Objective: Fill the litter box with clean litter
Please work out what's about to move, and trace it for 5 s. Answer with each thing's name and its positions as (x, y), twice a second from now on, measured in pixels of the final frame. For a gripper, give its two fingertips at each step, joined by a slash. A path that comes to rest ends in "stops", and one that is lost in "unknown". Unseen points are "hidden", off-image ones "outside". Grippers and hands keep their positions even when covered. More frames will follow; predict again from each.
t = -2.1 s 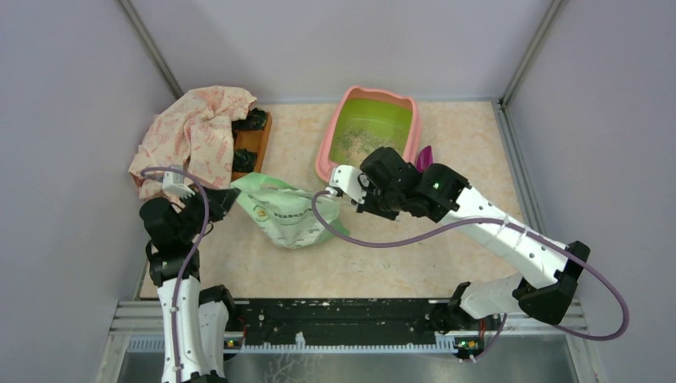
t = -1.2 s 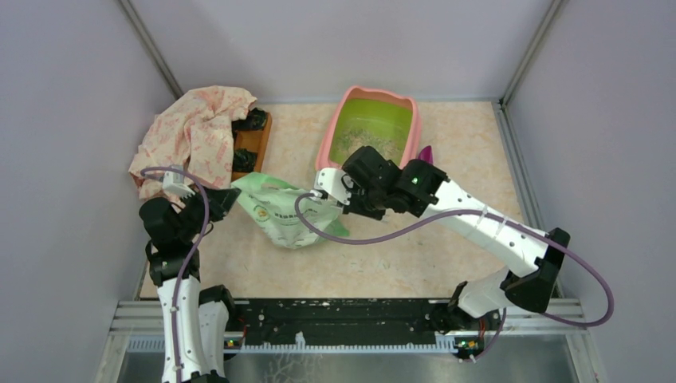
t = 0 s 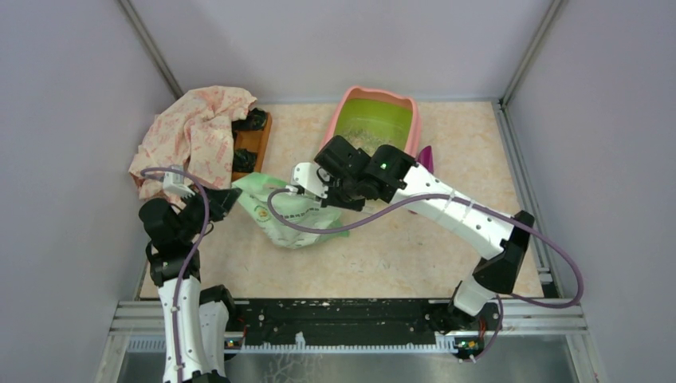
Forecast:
robot's left gripper: (240, 189)/(240, 189) (240, 189)/(240, 189) (241, 190)/(241, 190) (246, 188)/(246, 188) (249, 189)/(249, 189) (247, 187)/(247, 187) (245, 187)/(245, 187) (243, 188)/(243, 188) (244, 188)/(244, 188) (248, 184)/(248, 184) (250, 179)/(250, 179)
robot's right gripper: (345, 201)/(345, 200) (340, 201)/(341, 199) (339, 201)/(339, 199) (341, 203)/(341, 201) (340, 203)/(340, 202) (336, 202)/(337, 201) (334, 203)/(334, 201) (329, 200)/(329, 199) (328, 201)/(328, 200) (337, 204)/(337, 203) (339, 202)/(340, 199)

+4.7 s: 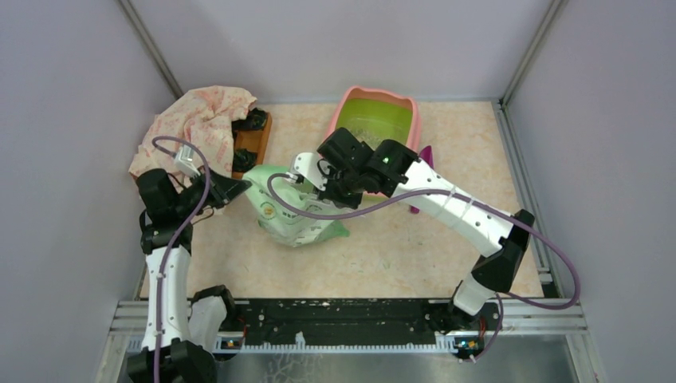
green litter bag: (295, 207) (296, 206) (296, 205) (298, 206) (300, 206) (305, 206) (309, 205) (310, 204) (305, 206) (301, 206) (299, 206)
white bag clip: (330, 202) (333, 203) (342, 202) (342, 203) (342, 204) (346, 208) (350, 213) (351, 213) (346, 213) (334, 211) (330, 209)
robot's left gripper: (249, 181)/(249, 181) (251, 179)/(251, 179) (252, 179)/(252, 179) (254, 178)/(254, 178) (258, 176)/(258, 176) (283, 177)/(283, 177) (286, 179)/(290, 181) (287, 183)/(288, 184) (270, 186)/(270, 186) (265, 187)/(265, 187) (260, 187)/(260, 187)
robot's right gripper: (339, 202)/(339, 200) (336, 208)/(340, 191) (318, 197)/(325, 171) (292, 196)/(296, 175) (288, 194)/(288, 194) (309, 197)/(309, 197) (310, 193)/(310, 193) (303, 186)/(303, 185) (300, 183)/(303, 173) (333, 189)/(343, 166) (340, 214)/(350, 184)

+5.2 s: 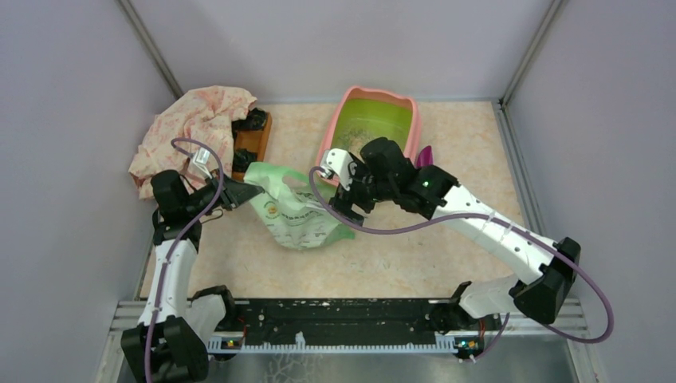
robot's left gripper: (260, 187)/(260, 187) (260, 187)/(260, 187) (260, 187)/(260, 187) (260, 187)/(260, 187) (259, 186)/(259, 186) (258, 185)/(258, 185) (255, 190)/(255, 190) (250, 194)/(250, 194) stops
robot's right gripper: (338, 214)/(347, 185) (335, 209)/(342, 186) (336, 202)/(338, 195) (334, 202)/(336, 196) (328, 200)/(330, 194) (331, 201)/(334, 196) (334, 203)/(337, 198) (332, 203)/(335, 198) (327, 201)/(329, 196) (323, 200)/(325, 195) (317, 199)/(319, 194)

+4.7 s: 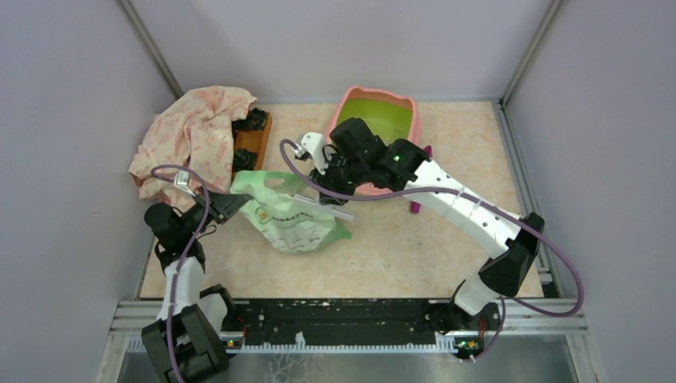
white bag clip: (323, 206) (318, 206) (313, 205) (312, 206) (309, 206) stops
robot's right gripper: (322, 200)/(324, 194) (316, 199)/(318, 193) (310, 198)/(312, 192) (308, 197)/(311, 191) (306, 197)/(309, 192) (304, 198)/(307, 193) (303, 198)/(307, 193) (304, 199)/(307, 194) (304, 200)/(307, 194) (304, 210)/(311, 196) (303, 204)/(310, 190)

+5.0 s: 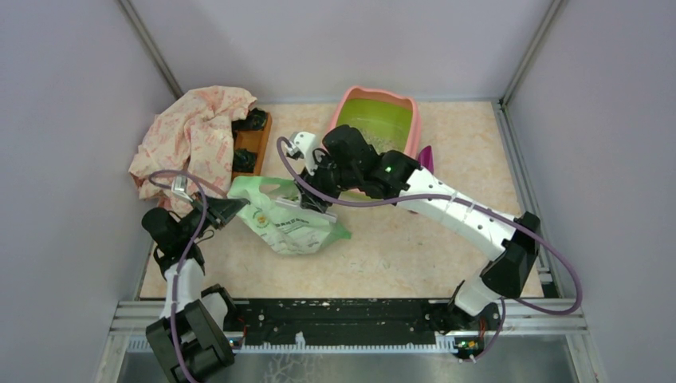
robot's right gripper: (302, 204)/(310, 189) (301, 208)/(308, 193) (300, 206)/(306, 195) (299, 200)/(300, 199) (299, 201)/(300, 199) (298, 200)/(299, 199) (298, 199)/(299, 198) stops

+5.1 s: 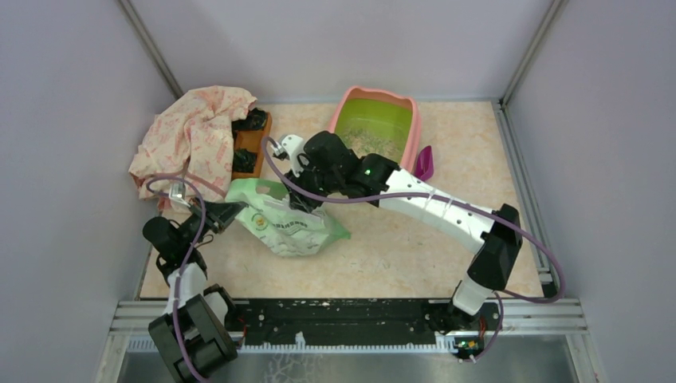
green litter bag: (286, 217) (284, 220) (289, 225) (295, 229) (297, 238) (300, 239) stops
white bag clip: (296, 210) (296, 214) (308, 224) (325, 224) (320, 228) (327, 226) stops
robot's left gripper: (243, 202)/(243, 202) (246, 206)/(246, 206) (258, 213)/(258, 213) (267, 223)/(267, 223) (274, 239)/(274, 239) (278, 238)/(277, 238) (281, 234)/(281, 233) (283, 237)/(283, 236) (275, 215)/(276, 216) stops
robot's right gripper: (291, 205)/(297, 196) (313, 225)/(320, 210) (333, 249)/(339, 233) (334, 238)/(340, 219) (323, 236)/(328, 216) (332, 199)/(355, 182) (337, 208)/(363, 210) (346, 225)/(364, 212) (321, 218)/(324, 192) (315, 229)/(315, 205) (305, 239)/(302, 217)

